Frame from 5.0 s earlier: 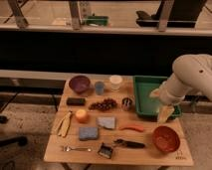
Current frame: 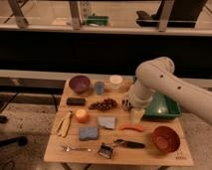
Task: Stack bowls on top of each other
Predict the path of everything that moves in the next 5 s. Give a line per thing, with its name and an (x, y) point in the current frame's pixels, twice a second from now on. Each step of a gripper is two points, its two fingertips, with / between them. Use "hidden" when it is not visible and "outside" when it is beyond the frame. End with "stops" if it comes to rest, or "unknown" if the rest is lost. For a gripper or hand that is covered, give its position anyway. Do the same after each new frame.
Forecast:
red bowl: (166, 139) (166, 139) (166, 139) (166, 139) (166, 139) (166, 139) (166, 139) (166, 139) (166, 139) (166, 133) (165, 126)
robot's right gripper: (133, 122)/(122, 99) (134, 125)/(124, 101) (156, 135)/(147, 111) (171, 147)/(164, 122) (178, 157)/(173, 130) (178, 160)/(171, 131) (176, 162)/(167, 134) (175, 162)/(166, 135) (172, 160)/(165, 141) (168, 147)/(167, 144) (168, 136)/(168, 134)

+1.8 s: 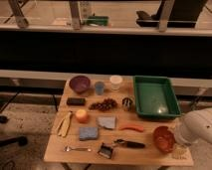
red bowl: (166, 139) (166, 139) (166, 139) (166, 139) (166, 139) (166, 135) (165, 129) (161, 124) (155, 120) (149, 116) (143, 112)
robot's right gripper: (175, 154)/(169, 128) (180, 160)/(173, 131) (177, 161)/(168, 133) (176, 162)/(166, 135) (174, 163)/(165, 138) (169, 153)/(166, 144) (168, 141)/(167, 139) (170, 127)/(170, 125) (166, 115)/(166, 113) (159, 113)/(157, 108) (152, 112)/(150, 107)

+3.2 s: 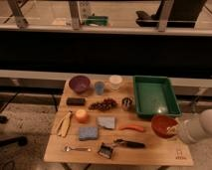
red bowl: (165, 126) (159, 122) (153, 118) (147, 114) (141, 110) (135, 106) (129, 102) (123, 98) (116, 94) (110, 90) (104, 86)
robot's right gripper: (168, 136)/(168, 134) (170, 122)/(169, 120) (164, 113)/(163, 110) (158, 113)/(157, 110) (147, 110)/(146, 107) (142, 107)/(141, 104) (136, 105)/(135, 101) (128, 102)/(127, 99) (121, 101)/(120, 98) (116, 100)/(115, 96) (108, 100)/(107, 97)

